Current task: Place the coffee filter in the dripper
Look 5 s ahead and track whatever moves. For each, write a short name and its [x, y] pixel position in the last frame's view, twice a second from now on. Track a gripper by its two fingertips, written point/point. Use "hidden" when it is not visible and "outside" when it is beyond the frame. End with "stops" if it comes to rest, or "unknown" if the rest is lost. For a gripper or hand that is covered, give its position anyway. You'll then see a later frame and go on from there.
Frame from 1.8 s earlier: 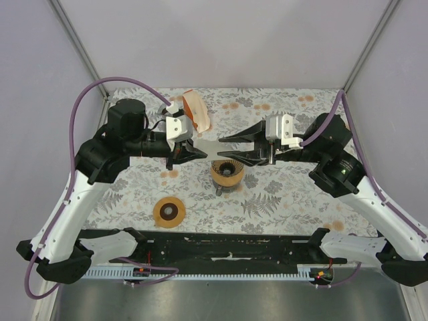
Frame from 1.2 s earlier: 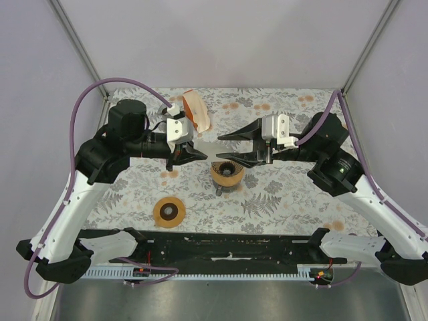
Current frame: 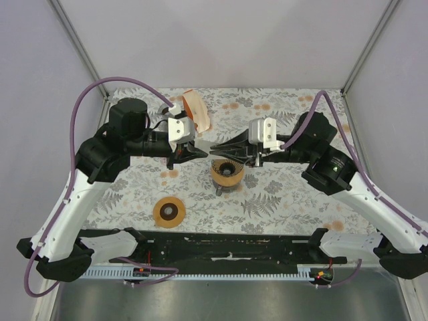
white paper coffee filter: [213, 148] [216, 152] [218, 155] [218, 155] [218, 155] [218, 154] [218, 154] [218, 155] [214, 155] [214, 159] [217, 160]
robot's right gripper: [210, 150]/[210, 148] [213, 160]/[213, 145] [209, 165]/[208, 147] [209, 166]/[207, 148] [209, 163]/[208, 145] [209, 163]/[208, 144] [209, 164]/[208, 143] [209, 165]/[208, 143] [211, 165]/[211, 145] [231, 163]/[231, 151] [225, 173]/[223, 160]

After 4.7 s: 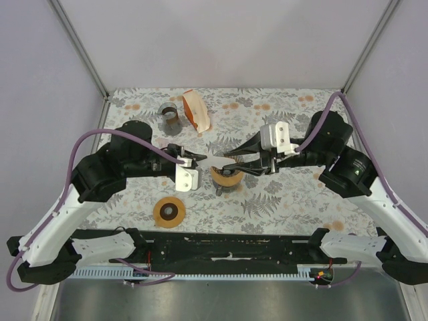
white paper coffee filter: [217, 162] [217, 159] [218, 156] [220, 157] [215, 148] [218, 153] [220, 157] stops
robot's left gripper: [207, 158]/[207, 158] [208, 154]/[208, 154] [210, 153]/[210, 153] [212, 151]/[212, 151] [213, 153]/[213, 153] [211, 156]/[211, 156] stops
robot's right gripper: [224, 165]/[224, 155] [222, 170]/[221, 160] [220, 162]/[220, 161] [215, 163]/[215, 163] [211, 142]/[211, 142] [219, 131]/[219, 131] [230, 164]/[232, 148] [223, 175]/[222, 159] [222, 176]/[221, 162] [227, 177]/[226, 157] [221, 175]/[220, 159]

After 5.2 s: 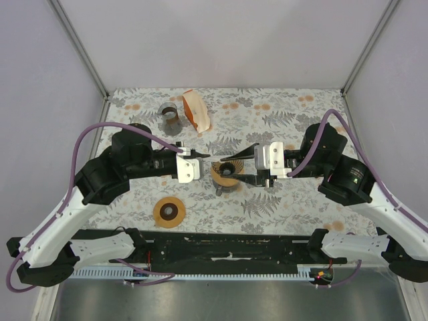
white paper coffee filter: [220, 158] [220, 159] [220, 157] [219, 155] [219, 156] [216, 153] [210, 145] [211, 137] [212, 128] [218, 125] [221, 151]
robot's left gripper: [211, 157]/[211, 157] [211, 157]/[211, 157] [211, 156]/[211, 156] [211, 156]/[211, 156] [210, 156]/[210, 156] [209, 153]/[209, 153] [201, 140]/[201, 140] [198, 128]/[198, 128] [201, 134]/[201, 135] [194, 124]/[195, 145] [218, 134]/[222, 162]
robot's right gripper: [221, 174]/[220, 160] [220, 172]/[219, 163] [216, 171]/[216, 164] [214, 170]/[214, 163] [215, 168]/[215, 161] [227, 165]/[229, 147] [233, 130]/[242, 110] [221, 134]/[224, 123] [219, 132]/[219, 132] [234, 128]/[234, 128] [233, 152]/[233, 152]

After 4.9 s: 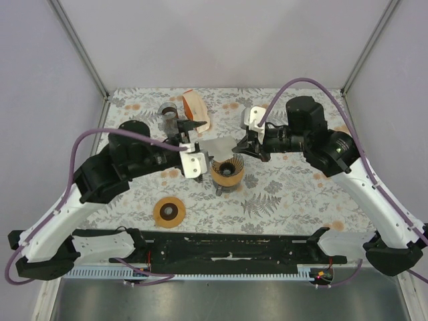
white paper coffee filter: [219, 148] [226, 158] [227, 167] [228, 171] [228, 172] [229, 172] [228, 168] stops
robot's left gripper: [208, 124]/[214, 156] [223, 159]/[223, 160] [223, 167]/[223, 167] [224, 173]/[224, 173] [224, 172]/[224, 172] [224, 173]/[224, 173] [225, 171]/[225, 171] stops
robot's right gripper: [233, 148]/[233, 148] [235, 158]/[235, 158] [243, 175]/[242, 157] [238, 180]/[236, 164] [235, 174]/[235, 172] [236, 171]/[236, 171] [235, 175]/[235, 175] [236, 182]/[236, 182] [242, 181]/[241, 155] [235, 169]/[235, 169] [239, 170]/[239, 164]

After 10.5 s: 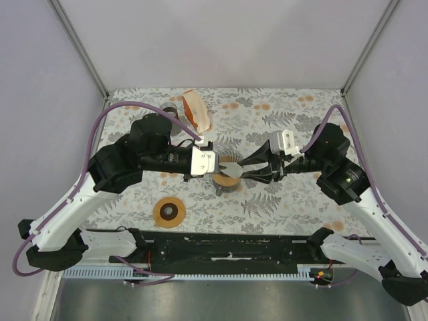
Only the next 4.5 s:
white paper coffee filter: [231, 170] [231, 166] [231, 161] [228, 158] [226, 158] [208, 207] [201, 215] hidden hidden hidden
robot's left gripper: [226, 167]/[226, 167] [226, 163]/[226, 163] [226, 158]/[226, 158] [225, 156]/[225, 156] [222, 143]/[224, 158] [214, 139]/[219, 157] [170, 117]/[182, 129] [125, 148]/[141, 152] [124, 158]/[140, 161] [124, 160]/[139, 163]
robot's right gripper: [237, 175]/[236, 164] [235, 172]/[235, 163] [233, 164]/[234, 157] [233, 159]/[233, 159] [231, 152]/[231, 152] [229, 149]/[229, 149] [206, 201]/[208, 180] [194, 230]/[197, 209] [193, 229]/[196, 215] [197, 219]/[197, 219]

